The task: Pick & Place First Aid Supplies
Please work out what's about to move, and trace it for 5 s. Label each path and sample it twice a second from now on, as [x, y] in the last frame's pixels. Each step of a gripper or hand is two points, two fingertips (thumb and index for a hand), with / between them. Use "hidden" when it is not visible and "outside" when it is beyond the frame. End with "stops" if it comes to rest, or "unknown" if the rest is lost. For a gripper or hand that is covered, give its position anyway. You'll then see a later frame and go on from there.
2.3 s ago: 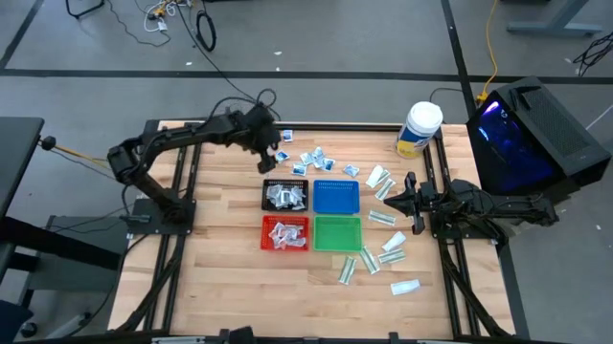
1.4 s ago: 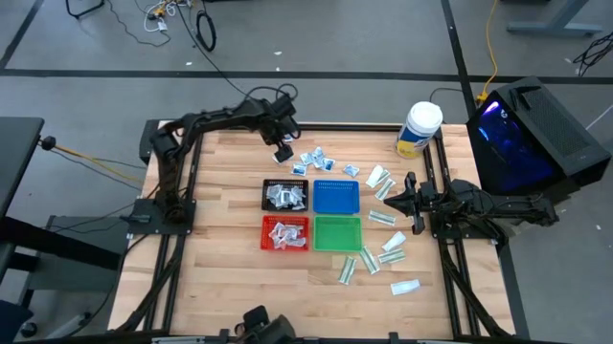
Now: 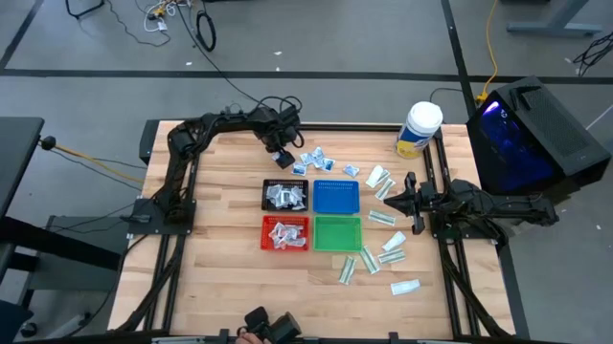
blue and white wipe packet: [282, 157] [281, 156] [282, 154] [295, 156] [313, 170] [323, 183] [327, 193] [331, 203] stops
robot's left gripper: [277, 151]/[285, 163] [279, 154]/[284, 161] [280, 153]/[284, 159] [295, 147]/[298, 154] [316, 158]/[318, 167] [329, 178]/[330, 187] [333, 182]/[333, 192] [333, 175]/[333, 193] [317, 151]/[320, 166] [291, 127]/[303, 137] [281, 119]/[296, 124]

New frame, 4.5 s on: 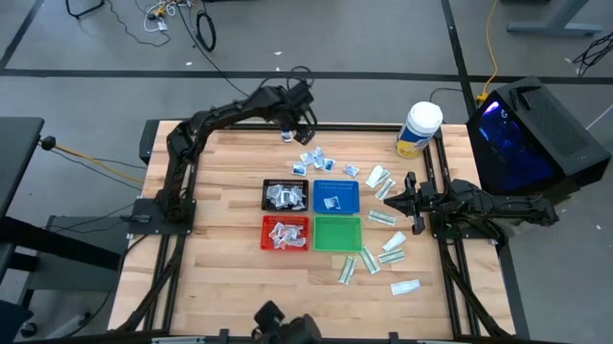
robot's left gripper: [291, 127]/[303, 137] [281, 119]/[296, 124] [281, 126]/[295, 128] [279, 127]/[294, 129] [281, 131]/[296, 133] [281, 132]/[296, 134] [280, 131]/[294, 133] [279, 133]/[293, 135] [280, 137]/[292, 138] [283, 137]/[289, 138] [283, 138]/[287, 138]

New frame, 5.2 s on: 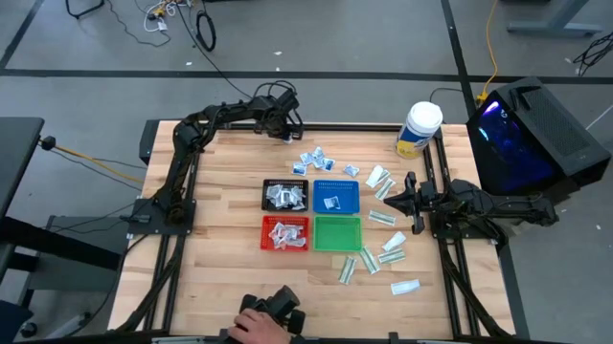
blue and white wipe packet: [287, 138] [286, 139] [295, 129] [307, 148] [318, 167] [329, 186] [328, 194] stops
human hand: [290, 335]/[260, 312] [284, 332]/[257, 314] [263, 342]/[244, 328] outside outside outside outside outside outside outside outside
robot's left gripper: [284, 138]/[286, 138] [284, 138]/[284, 138] [293, 128]/[293, 128] [316, 150]/[316, 150] [325, 175]/[325, 175] [327, 184]/[327, 184] [326, 179]/[328, 182] [326, 176]/[327, 180] [328, 181]/[329, 184] [328, 193]/[328, 193] [314, 228]/[314, 228]

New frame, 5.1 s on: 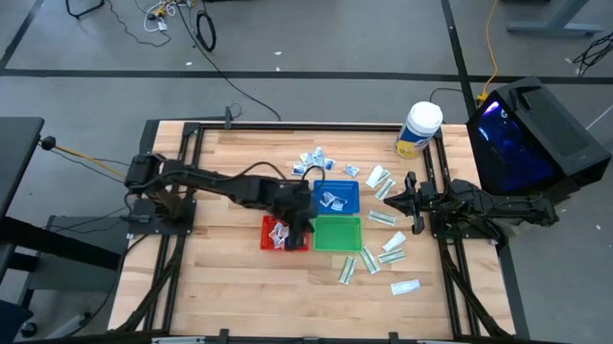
robot's left gripper: [313, 232]/[313, 232] [290, 235]/[290, 235] [265, 229]/[265, 229] [254, 220]/[254, 221] [251, 212]/[251, 212] [249, 205]/[249, 206] [248, 203]/[248, 203] [253, 191]/[252, 195] [263, 169]/[265, 184] [281, 154]/[285, 170] [287, 141]/[291, 157]

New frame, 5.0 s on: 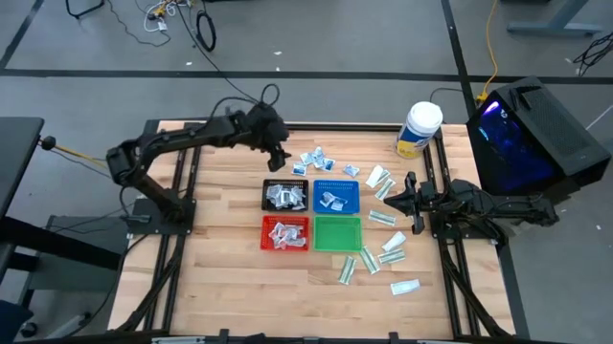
robot's left gripper: [287, 141]/[291, 157] [284, 147]/[285, 161] [282, 137]/[279, 153] [273, 130]/[285, 138] [287, 147]/[301, 150] [293, 153]/[307, 157] [292, 165]/[306, 171] [292, 159]/[306, 166] [290, 159]/[309, 167] [290, 165]/[309, 172] [291, 166]/[310, 172]

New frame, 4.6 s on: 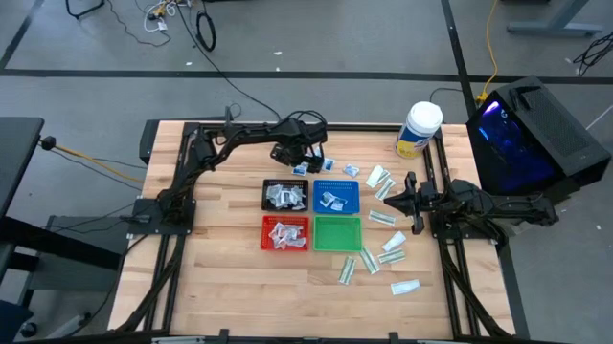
blue and white wipe packet: [299, 169] [299, 169] [299, 169] [299, 169] [298, 169] [298, 168] [300, 165] [302, 161] [314, 169] [326, 190] [329, 194]
robot's left gripper: [290, 165]/[309, 172] [291, 165]/[310, 172] [290, 164]/[309, 172] [290, 166]/[308, 173] [293, 168]/[305, 173] [294, 169]/[303, 173] [293, 166]/[302, 171] [298, 160]/[307, 166] [315, 165]/[323, 172] [326, 182]/[332, 191] [332, 185]/[337, 195]

